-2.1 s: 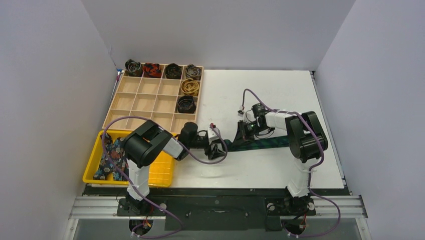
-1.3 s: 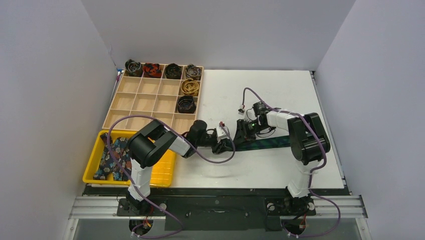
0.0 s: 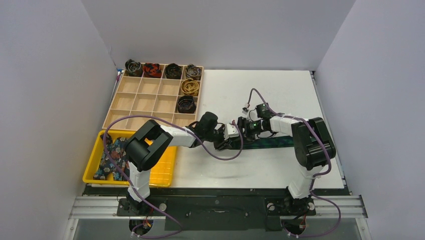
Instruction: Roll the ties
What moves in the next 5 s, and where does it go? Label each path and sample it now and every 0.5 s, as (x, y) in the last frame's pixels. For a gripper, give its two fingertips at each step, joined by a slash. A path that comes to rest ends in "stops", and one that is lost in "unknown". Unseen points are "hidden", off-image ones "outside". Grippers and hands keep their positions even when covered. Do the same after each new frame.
robot's left gripper: (231, 142)/(231, 147) (230, 143)/(231, 147) (231, 143)/(231, 147) (228, 138)/(229, 151) (234, 139)/(235, 152) (241, 142)/(242, 148) (239, 142)/(240, 148) (237, 142)/(238, 148) (236, 142)/(237, 148) (233, 140)/(234, 149) (239, 140)/(242, 150)
robot's right gripper: (229, 142)/(234, 144) (230, 141)/(235, 144) (232, 142)/(233, 142) (241, 145)/(242, 146) (242, 145)/(243, 146) (239, 146)/(240, 146) (242, 144)/(246, 146) (233, 139)/(238, 142) (235, 140)/(236, 140) (243, 140)/(245, 141) (247, 141)/(247, 141)

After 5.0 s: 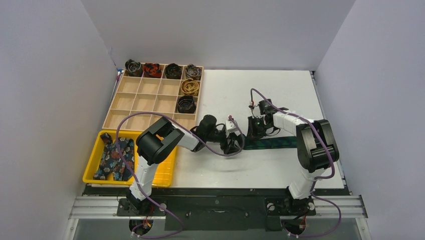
robot's left gripper: (239, 139)/(241, 150) (243, 138)/(248, 145) (242, 142)/(243, 145) (240, 140)/(241, 144) (238, 142)/(238, 146) (235, 145)/(235, 149) (235, 145)/(235, 149) (235, 145)/(235, 149) (231, 142)/(233, 153) (239, 139)/(242, 150) (238, 143)/(239, 146)
robot's right gripper: (247, 141)/(247, 141) (247, 141)/(247, 141) (258, 145)/(260, 145) (253, 152)/(253, 152) (249, 152)/(250, 152) (246, 150)/(248, 151) (235, 139)/(242, 142) (236, 143)/(237, 143) (243, 146)/(244, 146) (246, 147)/(247, 146) (246, 143)/(249, 143)

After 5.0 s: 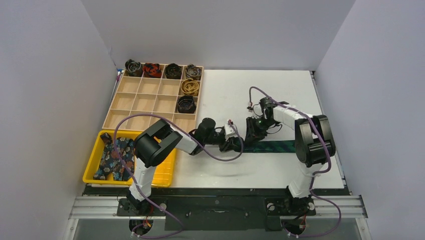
robot's left gripper: (238, 143)/(239, 146) (234, 140)/(235, 144) (235, 140)/(235, 144) (235, 140)/(235, 144) (230, 137)/(233, 149) (235, 135)/(237, 149) (238, 139)/(240, 152) (239, 148)/(240, 153) (237, 145)/(239, 151) (236, 141)/(238, 152) (231, 129)/(237, 146)
robot's right gripper: (246, 143)/(249, 143) (242, 141)/(247, 143) (234, 137)/(239, 139) (236, 140)/(240, 141) (244, 144)/(245, 144) (248, 145)/(249, 145) (245, 149)/(246, 149) (241, 151)/(243, 152) (241, 143)/(247, 145) (244, 145)/(245, 145) (249, 147)/(250, 147)

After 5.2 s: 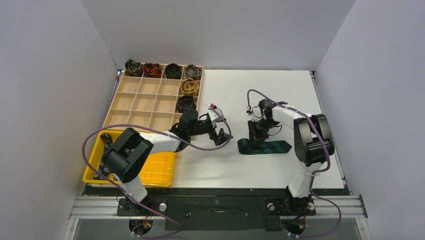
dark green patterned tie: (263, 147) (259, 147) (257, 148) (255, 147) (256, 146) (256, 146) stops
robot's left gripper: (227, 121)/(233, 137) (238, 139)/(242, 155) (242, 143)/(244, 148) (239, 141)/(239, 146) (239, 141)/(239, 146) (238, 140)/(240, 145) (239, 141)/(240, 146) (236, 143)/(236, 148) (236, 144)/(236, 149) (236, 143)/(236, 149) (232, 140)/(234, 154)
robot's right gripper: (249, 147)/(249, 147) (243, 147)/(244, 147) (241, 147)/(242, 147) (249, 134)/(254, 135) (246, 147)/(247, 147) (243, 145)/(244, 145) (243, 145)/(244, 145) (243, 142)/(246, 143) (236, 138)/(242, 141) (237, 140)/(237, 140) (244, 141)/(245, 141)

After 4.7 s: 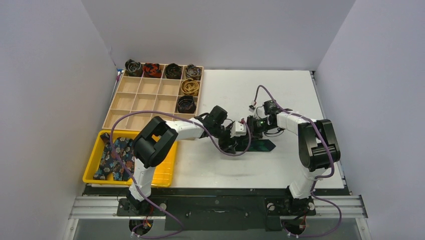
dark green patterned tie: (254, 145) (253, 143) (250, 146) (248, 148) (248, 149) (245, 149) (245, 149) (245, 149) (247, 149) stops
robot's left gripper: (235, 142)/(235, 153) (233, 138)/(235, 152) (243, 137)/(248, 146) (241, 145)/(242, 149) (242, 144)/(243, 148) (238, 148)/(238, 153) (238, 149)/(238, 153) (238, 148)/(238, 153) (241, 144)/(242, 153) (245, 145)/(246, 152) (245, 145)/(246, 152)
robot's right gripper: (239, 141)/(240, 141) (248, 143)/(249, 143) (248, 143)/(249, 143) (253, 146)/(255, 147) (251, 153)/(252, 154) (248, 152)/(250, 153) (245, 142)/(252, 145) (241, 146)/(242, 147) (247, 148)/(248, 148) (250, 149)/(251, 149) (262, 145)/(269, 147)

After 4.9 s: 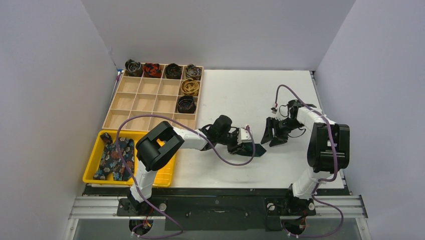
dark green patterned tie: (249, 149) (248, 149) (246, 149) (246, 148) (245, 148) (246, 146) (241, 139) (226, 142) (231, 139) (224, 124) (193, 118)
robot's left gripper: (245, 145)/(246, 152) (245, 145)/(246, 152) (246, 145)/(246, 152) (246, 145)/(246, 152) (244, 143)/(245, 154) (233, 137)/(237, 154) (220, 119)/(228, 134) (197, 110)/(208, 122) (200, 122)/(208, 138) (193, 107)/(205, 117) (159, 104)/(174, 106)
robot's right gripper: (261, 144)/(268, 146) (253, 148)/(259, 151) (245, 146)/(251, 148) (242, 145)/(250, 147) (247, 146)/(249, 147) (249, 146)/(250, 146) (246, 140)/(248, 140) (228, 146)/(230, 144) (233, 134)/(235, 133) (231, 128)/(232, 127) (199, 119)/(200, 118)

